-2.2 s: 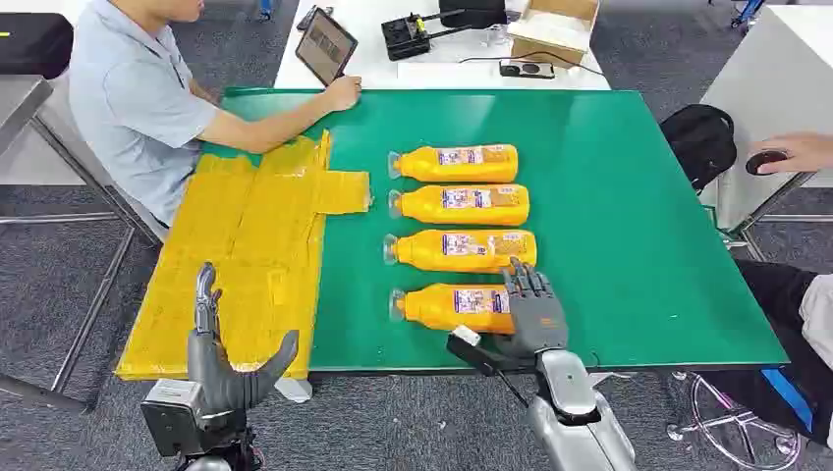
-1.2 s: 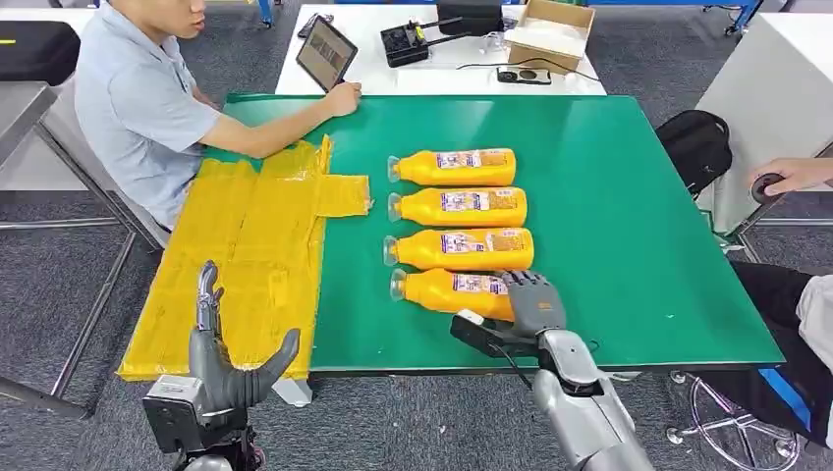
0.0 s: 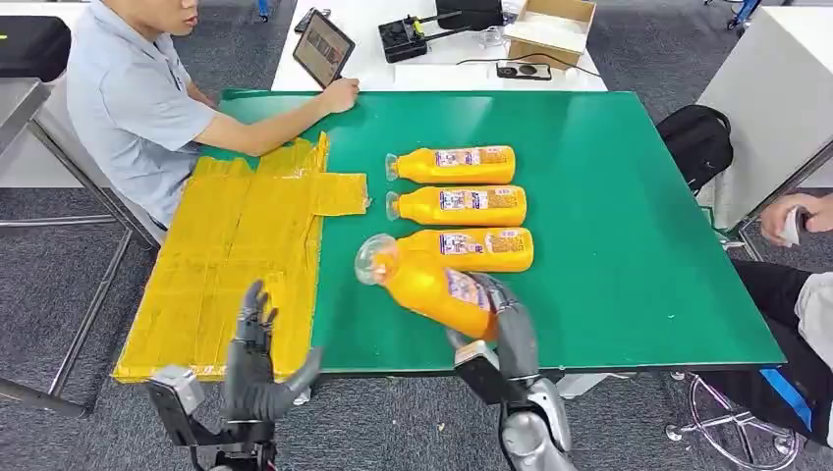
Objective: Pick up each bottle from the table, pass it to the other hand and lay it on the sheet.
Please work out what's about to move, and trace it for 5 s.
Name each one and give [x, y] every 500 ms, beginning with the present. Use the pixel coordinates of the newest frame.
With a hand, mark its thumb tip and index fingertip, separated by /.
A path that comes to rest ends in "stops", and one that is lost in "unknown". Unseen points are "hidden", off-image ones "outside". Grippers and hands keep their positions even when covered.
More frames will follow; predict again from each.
orange detergent bottle: [432, 288] [349, 306] [302, 308] [280, 325] [277, 313] [272, 292] [266, 266] [266, 264] [268, 270] [270, 275] [273, 276]
left robot hand: [318, 350]/[259, 281] [355, 362]/[299, 299] [357, 348]/[298, 280] [342, 342]/[292, 264] [337, 329]/[297, 272] [320, 311]/[276, 266] [296, 288]/[238, 249] [288, 290]/[247, 245] [284, 297]/[269, 243] [279, 304]/[290, 241] [288, 283]/[286, 213]
right robot hand: [450, 331]/[469, 273] [385, 342]/[392, 278] [340, 346]/[341, 279] [323, 360]/[312, 294] [315, 372]/[318, 284] [315, 383]/[321, 281] [319, 391]/[321, 283] [329, 395]/[327, 282] [340, 398]/[334, 280] [352, 401]/[341, 278] [354, 405]/[342, 281]
human hand on the left: [344, 79]/[358, 82] [344, 79]/[358, 82] [344, 79]/[358, 82] [344, 79]/[358, 82] [344, 79]/[358, 82] [344, 79]/[358, 82] [344, 79]/[358, 82] [344, 79]/[358, 82] [344, 79]/[358, 82] [344, 79]/[358, 82] [365, 136]/[372, 146]
human hand on the right: [804, 224]/[764, 226] [815, 286]/[785, 277] [823, 322]/[799, 310] [828, 338]/[810, 323] [826, 309]/[803, 294] [796, 309]/[779, 306] [747, 329]/[743, 346] [738, 316]/[731, 334] [740, 296]/[726, 309] [742, 275]/[721, 283] [772, 247]/[752, 248]

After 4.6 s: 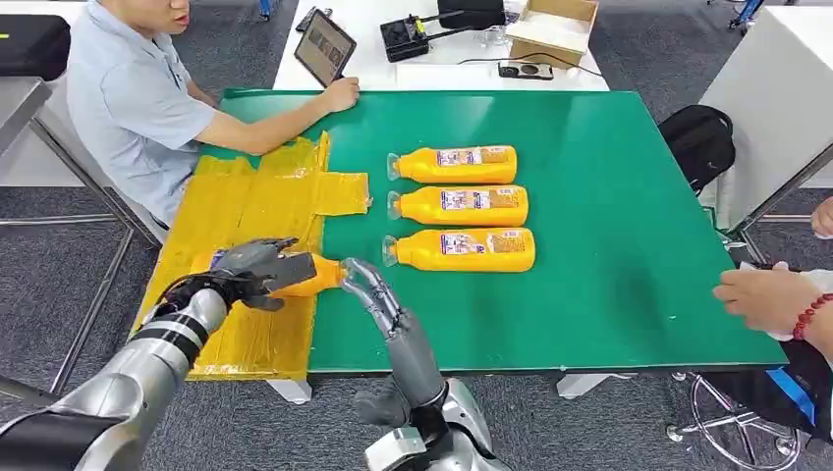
orange detergent bottle: [271, 276] [274, 276] [277, 277] [277, 277] [277, 277] [271, 225] [276, 150] stops
orange detergent bottle: [461, 250] [461, 250] [461, 250] [471, 284] [470, 290] [469, 294] [469, 294] [469, 294] [466, 284] [463, 275] [459, 265]
left robot hand: [279, 306]/[294, 241] [290, 277]/[284, 206] [302, 248]/[274, 171] [298, 233]/[256, 152] [220, 232]/[134, 176] [195, 280]/[70, 230] [213, 284]/[100, 230] [228, 286]/[121, 230] [237, 283]/[137, 226] [247, 280]/[153, 221] [256, 277]/[169, 216]
right robot hand: [354, 402]/[342, 277] [353, 406]/[342, 282] [353, 409]/[342, 287] [350, 414]/[341, 290] [357, 389]/[368, 288] [445, 346]/[453, 272] [470, 342]/[474, 271] [489, 328]/[493, 258] [488, 316]/[492, 255] [486, 304]/[492, 252] [484, 291]/[491, 248]
human hand on the left: [344, 79]/[358, 82] [370, 150]/[376, 162] [397, 220]/[393, 242] [406, 264]/[407, 288] [398, 254]/[387, 284] [302, 215]/[310, 238] [320, 125]/[329, 144] [357, 173]/[366, 183] stops
human hand on the right: [742, 271]/[720, 278] [779, 240]/[759, 241] [816, 210]/[799, 203] [816, 169]/[785, 156] [798, 176]/[768, 161] [780, 173]/[755, 157] [763, 163]/[739, 148] [747, 165]/[725, 152] [747, 169]/[725, 159] [746, 172]/[724, 165] [746, 176]/[724, 172]

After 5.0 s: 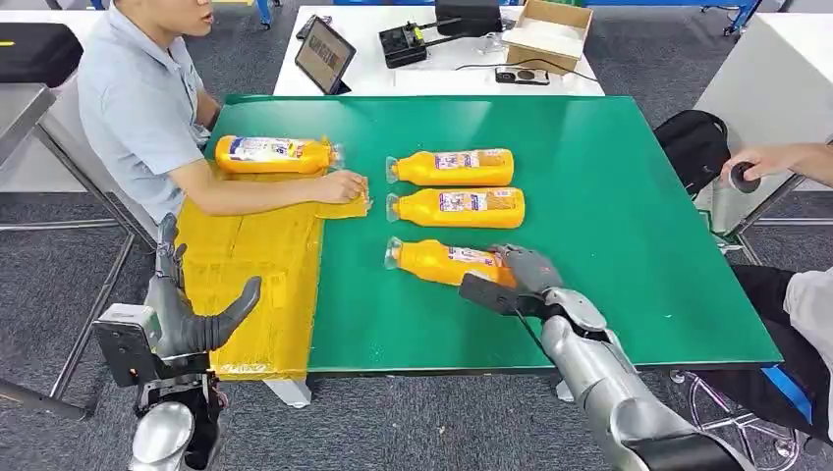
orange detergent bottle: [459, 265] [452, 262] [401, 275] [324, 308] [297, 323] [301, 320] [305, 318] [296, 307] [275, 292] [247, 249] [240, 236]
left robot hand: [256, 277]/[169, 216] [284, 313]/[216, 249] [319, 348]/[262, 279] [345, 357]/[294, 278] [351, 349]/[304, 272] [351, 341]/[305, 275] [350, 332]/[307, 279] [338, 314]/[304, 272] [315, 293]/[269, 260] [268, 274]/[249, 218] [262, 271]/[262, 213]
right robot hand: [484, 291]/[491, 248] [467, 304]/[482, 254] [425, 321]/[440, 259] [372, 346]/[373, 276] [346, 361]/[342, 283] [338, 366]/[336, 280] [329, 371]/[329, 277] [311, 373]/[320, 271] [317, 369]/[326, 260] [344, 367]/[343, 247] [357, 373]/[347, 249]
human hand on the right: [746, 176]/[724, 172] [797, 194]/[762, 191] [819, 251]/[787, 240] [815, 303]/[787, 284] [815, 316]/[787, 295] [821, 316]/[795, 295] [826, 316]/[804, 296] [828, 286]/[810, 269] [808, 328]/[808, 344] [760, 323]/[758, 340] [736, 303]/[726, 319]

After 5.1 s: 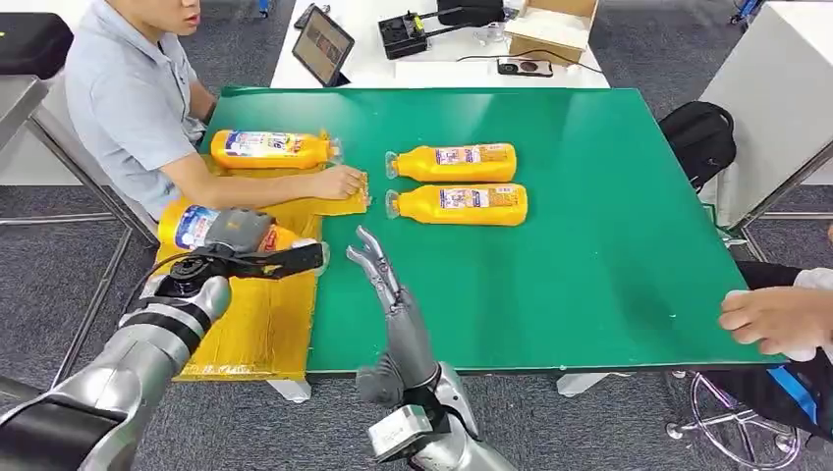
orange detergent bottle: [239, 235] [264, 257] [283, 276] [294, 289] [296, 291] [295, 291] [288, 268] [275, 229] [265, 193] stops
orange detergent bottle: [459, 204] [459, 204] [459, 204] [459, 204] [459, 204] [470, 243] [474, 274] [469, 281] [466, 284] [464, 282] [460, 271]
left robot hand: [263, 271]/[265, 215] [281, 289]/[283, 231] [299, 303]/[304, 240] [329, 295]/[332, 224] [286, 243]/[236, 181] [213, 257]/[122, 211] [196, 287]/[96, 247] [202, 293]/[99, 252] [213, 295]/[111, 254] [227, 295]/[131, 251] [237, 296]/[148, 249]
right robot hand: [359, 375]/[348, 250] [371, 366]/[363, 247] [378, 363]/[373, 246] [380, 364]/[380, 247] [399, 371]/[412, 250] [416, 364]/[451, 259] [442, 344]/[476, 258] [475, 326]/[495, 248] [494, 315]/[506, 245] [492, 309]/[505, 245] [492, 298]/[501, 249]
human hand on the left: [357, 173]/[364, 183] [357, 173]/[365, 183] [357, 173]/[366, 183] [358, 173]/[367, 183] [371, 171]/[375, 186] [403, 222]/[405, 243] [392, 238]/[397, 261] [347, 208]/[355, 230] [318, 186]/[327, 205] [314, 217]/[325, 230] [319, 226]/[328, 237]
human hand on the right: [733, 299]/[721, 316] [744, 281]/[728, 294] [782, 266]/[766, 269] [830, 236]/[821, 226] [829, 183]/[816, 175] [812, 147]/[789, 135] [785, 147]/[757, 133] [756, 166]/[728, 152] [733, 180]/[707, 169] [723, 186]/[705, 175] [722, 193]/[705, 180]

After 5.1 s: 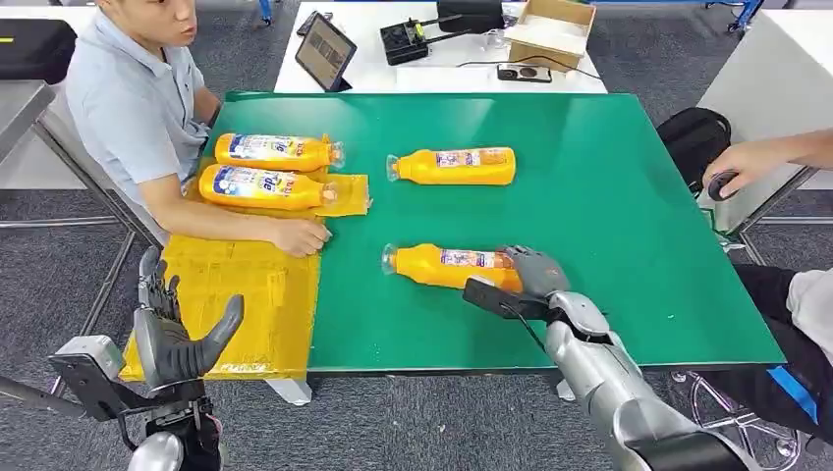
orange detergent bottle: [459, 268] [453, 269] [449, 257] [439, 248] [367, 279] [292, 314] [280, 313] [278, 312] [285, 309] [281, 281] [276, 252]
left robot hand: [238, 297]/[151, 248] [241, 298]/[155, 250] [264, 319]/[189, 259] [310, 360]/[256, 277] [337, 365]/[291, 275] [345, 347]/[299, 259] [339, 335]/[293, 253] [331, 333]/[299, 277] [332, 335]/[305, 277] [311, 307]/[295, 250] [290, 278]/[285, 223]
right robot hand: [492, 295]/[500, 250] [491, 297]/[495, 254] [478, 301]/[490, 251] [463, 301]/[480, 245] [409, 324]/[417, 259] [352, 353]/[347, 282] [340, 361]/[322, 283] [330, 370]/[323, 281] [342, 374]/[339, 281] [361, 359]/[357, 266] [379, 344]/[374, 252]
human hand on the left: [320, 226]/[329, 237] [320, 226]/[329, 237] [320, 225]/[330, 235] [320, 224]/[331, 234] [320, 224]/[330, 234] [320, 224]/[331, 234] [320, 224]/[331, 234] [320, 224]/[331, 234] [320, 223]/[330, 233] [318, 217]/[328, 226] [317, 211]/[326, 220]
human hand on the right: [722, 194]/[705, 181] [737, 164]/[713, 161] [789, 175]/[753, 178] [823, 223]/[787, 214] [827, 287]/[805, 269] [830, 325]/[814, 305] [828, 328]/[807, 308] [819, 298]/[793, 281] [795, 249]/[768, 254] [767, 276]/[747, 286] [740, 303]/[726, 319]

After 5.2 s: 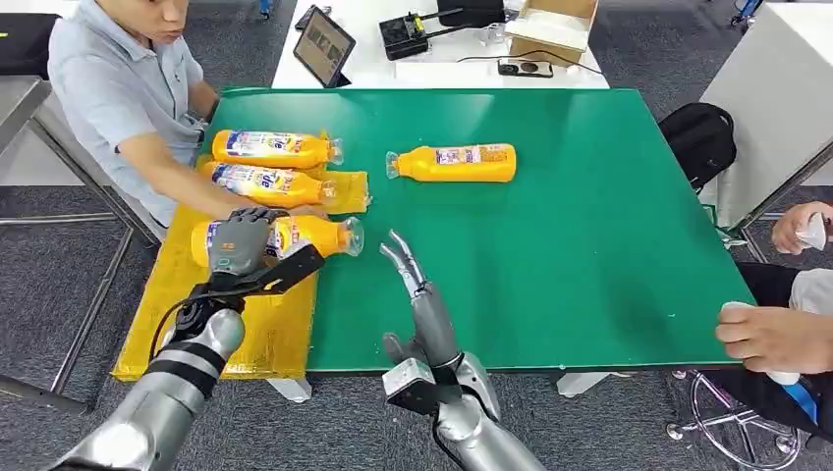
orange detergent bottle: [275, 241] [279, 263] [285, 276] [290, 282] [291, 282] [289, 281] [285, 281] [274, 270] [247, 212] stops
orange detergent bottle: [454, 164] [454, 164] [454, 164] [454, 164] [455, 164] [459, 210] [461, 281] [454, 283] [448, 273] stops
left robot hand: [281, 267]/[281, 212] [287, 293]/[287, 235] [300, 305]/[306, 241] [319, 288]/[322, 216] [302, 248]/[270, 189] [239, 262]/[158, 231] [213, 308]/[106, 274] [221, 309]/[104, 268] [238, 288]/[128, 243] [250, 288]/[149, 241] [260, 289]/[167, 239]
right robot hand: [387, 338]/[381, 246] [386, 338]/[379, 248] [385, 335]/[378, 245] [383, 331]/[376, 242] [374, 347]/[381, 252] [386, 378]/[408, 285] [449, 374]/[461, 298] [503, 337]/[505, 263] [487, 303]/[487, 226] [477, 302]/[474, 234] [469, 302]/[465, 239]
human hand on the left: [316, 208]/[325, 217] [322, 179]/[328, 204] [316, 160]/[325, 185] [303, 127]/[319, 155] [347, 118]/[354, 146] [415, 199]/[407, 219] [384, 262]/[388, 291] [344, 251]/[349, 289] [306, 193]/[312, 226] [230, 234]/[226, 267] [169, 267]/[158, 299]
human hand on the right: [729, 314]/[717, 332] [746, 311]/[733, 323] [777, 290]/[763, 304] [801, 258]/[782, 268] [809, 209]/[782, 203] [800, 162]/[772, 148] [766, 165]/[736, 152] [740, 188]/[709, 177] [726, 213]/[695, 202] [721, 220]/[696, 205] [717, 225]/[696, 208]

